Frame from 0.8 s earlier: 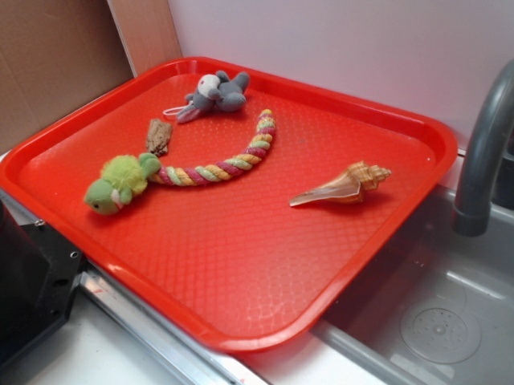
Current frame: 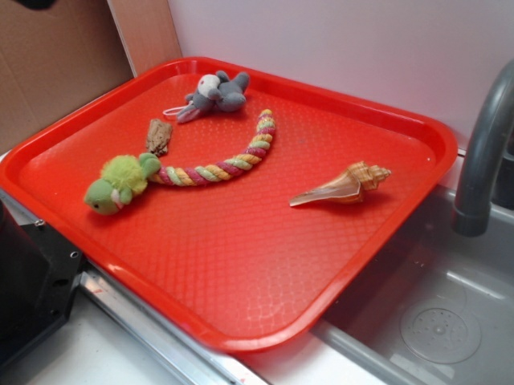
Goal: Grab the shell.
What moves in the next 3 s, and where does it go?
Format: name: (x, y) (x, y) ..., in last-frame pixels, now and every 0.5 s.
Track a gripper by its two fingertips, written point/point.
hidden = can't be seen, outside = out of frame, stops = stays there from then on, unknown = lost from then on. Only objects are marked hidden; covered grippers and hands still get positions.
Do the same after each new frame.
orange conch shell: (347, 184) (347, 184) (347, 184) (347, 184) (347, 186) (348, 187) (326, 182)
robot's right gripper: outside/(62, 5) (152, 3)/(168, 37) (263, 60)/(274, 99) (339, 125)/(340, 169) (367, 166)/(362, 211) (378, 183)/(370, 229) (350, 165)/(346, 203)

